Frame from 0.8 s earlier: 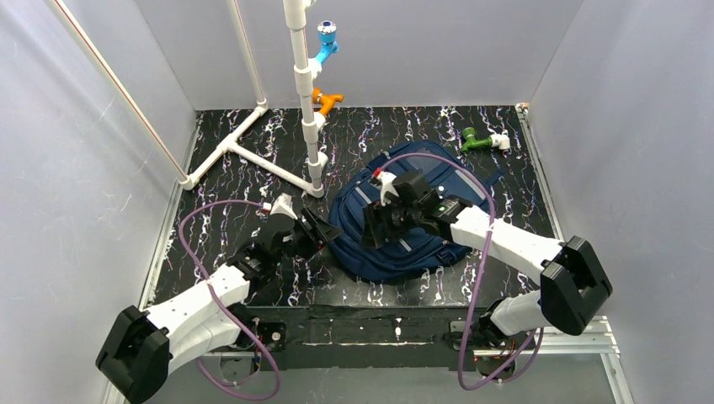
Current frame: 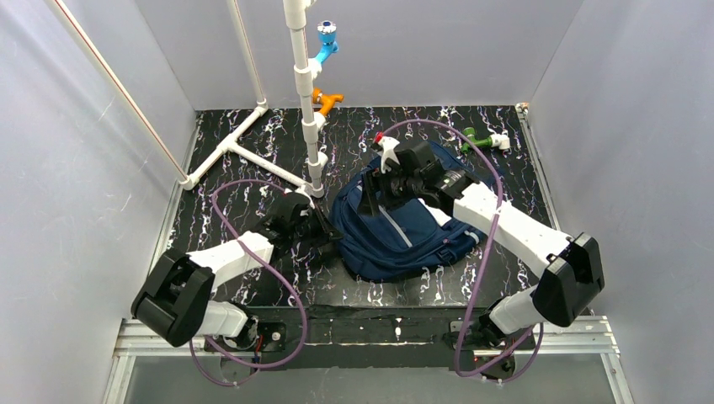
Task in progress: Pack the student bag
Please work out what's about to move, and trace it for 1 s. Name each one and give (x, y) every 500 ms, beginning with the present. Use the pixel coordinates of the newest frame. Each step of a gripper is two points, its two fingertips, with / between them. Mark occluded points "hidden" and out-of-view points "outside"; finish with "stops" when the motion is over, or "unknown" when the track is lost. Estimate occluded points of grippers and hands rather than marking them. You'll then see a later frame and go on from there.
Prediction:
right gripper: (360, 211)/(371, 214) (354, 184)/(362, 186) (349, 188)/(357, 189)

